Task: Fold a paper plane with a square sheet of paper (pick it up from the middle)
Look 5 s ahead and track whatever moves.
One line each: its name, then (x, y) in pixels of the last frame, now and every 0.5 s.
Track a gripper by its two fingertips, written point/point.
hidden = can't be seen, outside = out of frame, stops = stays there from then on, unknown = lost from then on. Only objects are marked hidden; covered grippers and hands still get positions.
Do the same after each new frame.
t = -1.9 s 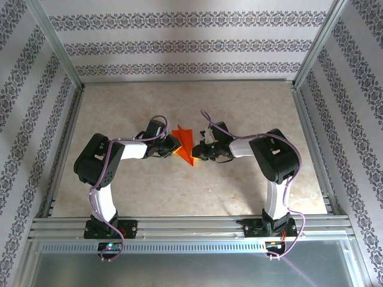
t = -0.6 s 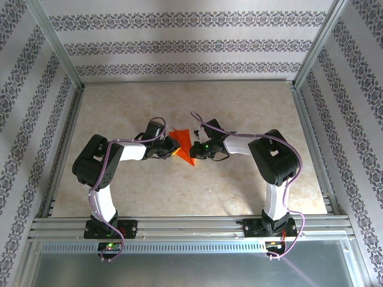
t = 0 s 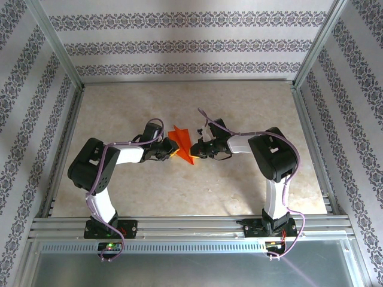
robot's left gripper: (176, 151)/(178, 149) (180, 145)/(182, 142) (185, 143)/(187, 141) stops

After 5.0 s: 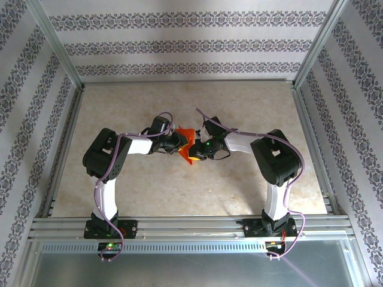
orange folded paper: (184, 142) (184, 143) (184, 143) (185, 143) (185, 143) (185, 143) (185, 143) (183, 145) (180, 151) (181, 155) (181, 155)
robot's left gripper: (186, 145)/(188, 144) (186, 145)/(188, 144) (186, 145)/(188, 144) (186, 146)/(188, 144) (186, 146)/(188, 144) (186, 146)/(188, 144) (186, 146)/(187, 144) (186, 145)/(187, 144) (181, 144)/(183, 142) (183, 154)/(186, 153) (182, 153)/(184, 152)
robot's right gripper: (188, 157)/(190, 157) (189, 159)/(190, 159) (189, 159)/(190, 160) (189, 161)/(190, 162) (189, 163)/(190, 163) (189, 166)/(189, 166) (187, 156)/(188, 156) (189, 160)/(190, 160) (190, 168)/(191, 168) (192, 170)/(193, 170) (193, 169)/(194, 169)

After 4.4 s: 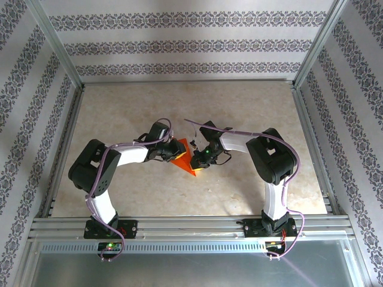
robot's left gripper: (184, 153)/(186, 152) (182, 153)/(185, 152) (183, 152)/(185, 151) (181, 147)/(183, 145) (185, 148)/(187, 147) (189, 155)/(189, 155) (188, 159)/(189, 159) (185, 155)/(187, 154) (180, 146)/(181, 145) (165, 133)/(167, 132) (176, 143)/(178, 142)
robot's right gripper: (192, 169)/(193, 169) (193, 169)/(193, 169) (193, 169)/(194, 169) (193, 170)/(194, 170) (193, 170)/(194, 169) (194, 170)/(194, 170) (194, 170)/(194, 170) (194, 170)/(194, 170) (194, 170)/(195, 170) (194, 170)/(194, 170) (192, 161)/(193, 160)

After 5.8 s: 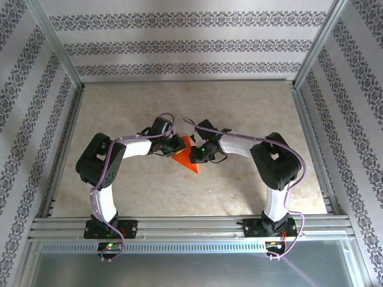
orange folded paper: (184, 152) (184, 152) (184, 152) (184, 152) (184, 152) (183, 152) (183, 152) (182, 145) (180, 134) (175, 126) (178, 124)
robot's left gripper: (184, 149)/(185, 148) (184, 150)/(185, 149) (183, 150)/(184, 149) (182, 150)/(184, 149) (182, 150)/(184, 149) (183, 146)/(187, 144) (170, 148)/(176, 143) (167, 149)/(174, 142) (169, 138)/(178, 129) (178, 130)/(183, 125) (181, 126)/(183, 124)
robot's right gripper: (192, 162)/(193, 162) (192, 162)/(193, 162) (191, 163)/(192, 163) (193, 171)/(194, 171) (196, 176)/(196, 176) (199, 152)/(204, 152) (188, 146)/(193, 147) (186, 149)/(187, 149) (183, 129)/(184, 129) (180, 120)/(181, 121) (182, 118)/(182, 119)

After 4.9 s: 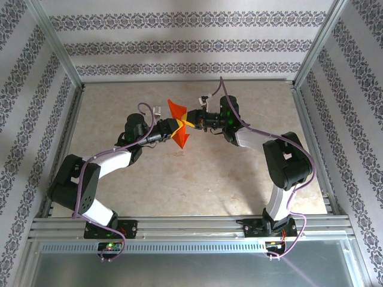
orange folded paper: (178, 124) (177, 126) (158, 126) (159, 135) (161, 142) (165, 143) (169, 144) (173, 145) (174, 146) (179, 147) (183, 148)
robot's left gripper: (181, 126)/(182, 124) (181, 129)/(181, 128) (163, 126)/(164, 126) (156, 140)/(158, 141) (162, 146)/(166, 149) (184, 147)/(192, 150) (165, 152)/(170, 151) (163, 150)/(166, 150) (163, 153)/(164, 153) (173, 154)/(174, 154) (176, 155)/(177, 155)
robot's right gripper: (182, 119)/(182, 119) (193, 116)/(195, 121) (212, 117)/(221, 120) (221, 123)/(233, 125) (222, 123)/(234, 126) (222, 123)/(234, 127) (213, 128)/(224, 132) (209, 131)/(220, 134) (202, 132)/(213, 135) (199, 136)/(209, 141) (191, 151)/(198, 157)

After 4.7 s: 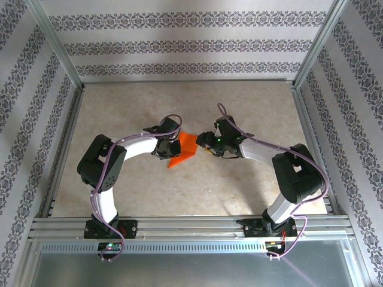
orange folded paper: (183, 148) (183, 148) (183, 148) (183, 148) (183, 148) (183, 148) (184, 147) (191, 144) (201, 143) (203, 145) (203, 147)
robot's left gripper: (176, 155)/(177, 155) (176, 155)/(177, 155) (176, 155)/(177, 155) (176, 155)/(177, 155) (176, 155)/(177, 155) (176, 155)/(177, 155) (176, 155)/(177, 155) (177, 145)/(186, 145) (188, 153)/(198, 158) (191, 154)/(197, 160) (192, 154)/(196, 158)
robot's right gripper: (197, 143)/(205, 149) (192, 153)/(198, 158) (190, 151)/(194, 154) (190, 151)/(195, 155) (192, 151)/(196, 155) (187, 150)/(191, 153) (188, 151)/(189, 152) (197, 147)/(197, 147) (205, 148)/(205, 148) stops

